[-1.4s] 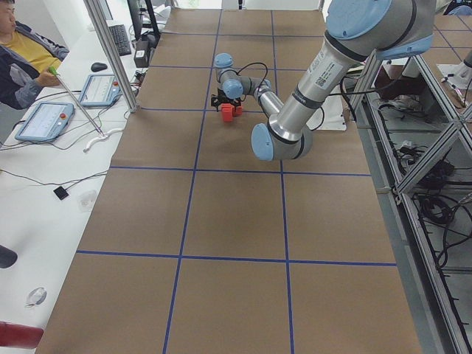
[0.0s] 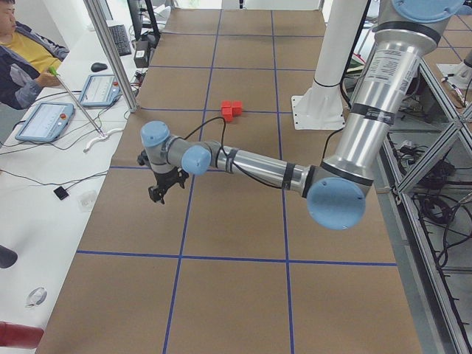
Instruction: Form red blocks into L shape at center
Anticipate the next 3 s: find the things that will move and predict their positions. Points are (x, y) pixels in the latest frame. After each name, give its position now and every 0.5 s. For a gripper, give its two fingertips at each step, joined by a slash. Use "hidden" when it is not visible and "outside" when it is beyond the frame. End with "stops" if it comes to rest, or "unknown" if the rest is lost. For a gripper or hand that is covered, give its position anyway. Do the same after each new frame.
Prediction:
robot's left gripper: (165, 214)/(183, 198) (180, 274)/(193, 248) (190, 284)/(199, 256) (193, 279)/(202, 251) (193, 279)/(202, 251) (194, 281)/(203, 253) (197, 284)/(206, 256)

